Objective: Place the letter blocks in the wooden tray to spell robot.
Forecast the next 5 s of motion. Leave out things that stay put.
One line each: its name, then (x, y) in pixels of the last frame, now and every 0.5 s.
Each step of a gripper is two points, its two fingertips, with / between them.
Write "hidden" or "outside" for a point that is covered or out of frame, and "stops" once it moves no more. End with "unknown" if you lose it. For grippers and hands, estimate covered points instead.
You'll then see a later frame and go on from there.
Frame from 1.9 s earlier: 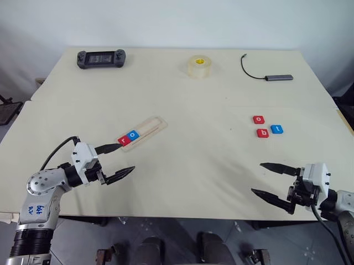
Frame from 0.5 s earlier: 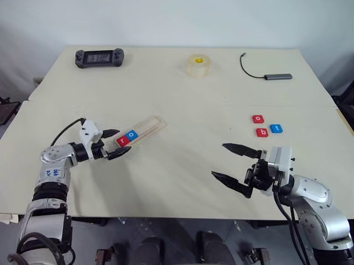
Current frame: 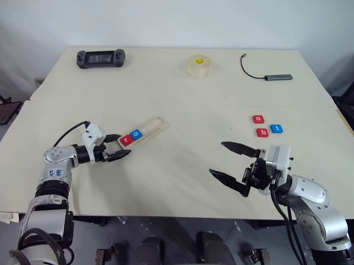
wooden tray: (143, 133) (187, 149) (215, 162) (214, 161) (213, 160) stops
red letter r block: (127, 140) (166, 151) (193, 160) (192, 159) stops
blue letter o block: (136, 135) (178, 149) (205, 160) (204, 159) (203, 158) stops
red letter b block: (262, 132) (270, 135) (267, 134) stops
red letter o block: (258, 119) (267, 121) (263, 120) stops
blue letter t block: (277, 129) (285, 132) (281, 130) (280, 130) (279, 129) hidden (281, 129) (281, 129) (281, 129) (280, 128) hidden
left gripper: (122, 135)/(132, 150) (164, 143)/(167, 164) (193, 151)/(192, 171) (180, 148)/(181, 170) (168, 145)/(171, 169) (159, 144)/(165, 168) (158, 144)/(164, 169) (158, 145)/(165, 169) (159, 146)/(165, 171) (163, 147)/(168, 172) (164, 147)/(169, 172)
right gripper: (221, 143)/(209, 169) (249, 159)/(235, 183) (275, 173)/(258, 197) (278, 155)/(264, 169) (281, 137)/(270, 142) (278, 124)/(272, 124) (271, 126)/(265, 128) (263, 131)/(253, 134) (263, 133)/(259, 136) (263, 156)/(257, 156) (260, 155)/(252, 155)

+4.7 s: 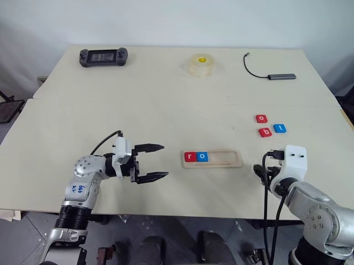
red letter b block: (265, 132) (265, 132) (264, 132) (265, 134) (270, 141) (264, 152) (259, 158) (258, 157) (251, 156) (223, 156) (216, 157)
left gripper: (164, 147)/(169, 173) (165, 146)/(169, 172) (165, 145)/(170, 172) (164, 143)/(170, 170) (166, 137)/(173, 163) (168, 135)/(175, 162) (169, 134)/(176, 161) (170, 135)/(176, 162) (169, 136)/(175, 163) (163, 140)/(170, 167) (162, 141)/(169, 168)
right gripper: (260, 167)/(254, 166) (259, 147)/(251, 148) (259, 131)/(249, 133) (261, 132)/(253, 134) (272, 138)/(265, 141) (274, 143)/(263, 153) (269, 148)/(260, 165) (263, 149)/(258, 164) (252, 151)/(252, 162) (223, 150)/(225, 161) (214, 146)/(220, 165)

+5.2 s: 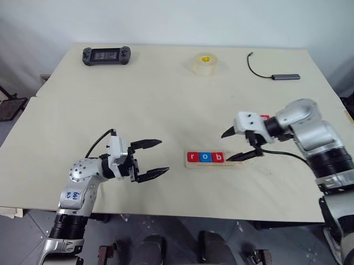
blue letter o block: (205, 157) (203, 156) (204, 157) (200, 156) (201, 157) (201, 157) (198, 156) stops
red letter b block: (218, 157) (216, 156) (217, 157) (211, 158) (212, 159) (211, 158) (209, 157) stops
left gripper: (163, 141)/(170, 168) (164, 142)/(171, 168) (164, 142)/(171, 168) (164, 142)/(171, 168) (165, 141)/(171, 168) (166, 140)/(172, 166) (170, 138)/(174, 165) (170, 139)/(176, 165) stops
right gripper: (221, 137)/(226, 160) (229, 152)/(230, 160) (225, 156)/(225, 158) (216, 159)/(216, 161) (250, 156)/(241, 168) (293, 152)/(273, 167) (314, 126)/(288, 134) (292, 117)/(279, 120) (280, 120)/(271, 122) (261, 116)/(251, 119) (263, 116)/(259, 120)

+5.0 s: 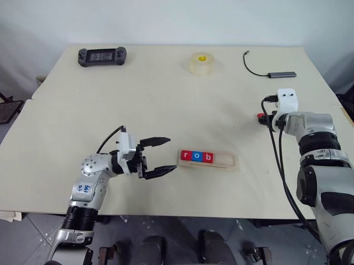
red letter o block: (263, 117) (262, 128) (259, 153) (256, 168) (256, 167) (250, 161) (232, 158) (225, 160) (225, 160) (221, 159) (221, 159)
right gripper: (263, 116)/(259, 120) (263, 128)/(258, 130) (271, 149)/(257, 154) (270, 154)/(260, 168) (261, 156)/(259, 171) (250, 155)/(250, 168) (233, 151)/(233, 164) (230, 149)/(230, 167) (234, 154)/(234, 163) (226, 160)/(226, 162) (239, 159)/(238, 163)

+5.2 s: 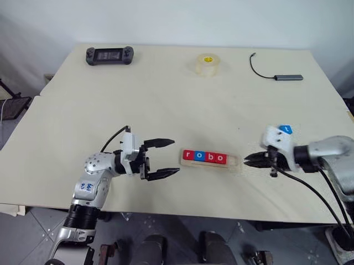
blue letter t block: (285, 130) (284, 129) (281, 128) hidden (282, 133) (277, 152) (267, 163) (268, 163) (259, 162) (244, 159) (232, 159)
right gripper: (244, 158)/(243, 163) (313, 161)/(286, 172) (293, 134)/(284, 132) (282, 126)/(276, 128) (280, 131)/(276, 134) (275, 150)/(270, 150) (266, 157)/(259, 158) (266, 151)/(260, 169) (255, 150)/(252, 169) (240, 151)/(238, 166) (227, 152)/(227, 164)

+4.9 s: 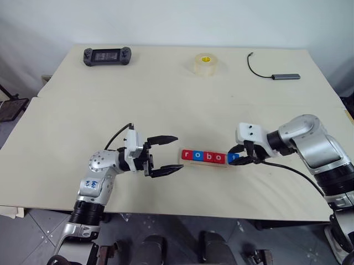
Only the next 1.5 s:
left gripper: (178, 138)/(184, 166) (177, 139)/(183, 166) (174, 139)/(180, 167) (161, 141)/(168, 166)
right gripper: (228, 152)/(228, 164) (227, 150)/(227, 164) (240, 149)/(239, 168) (258, 160)/(256, 173)

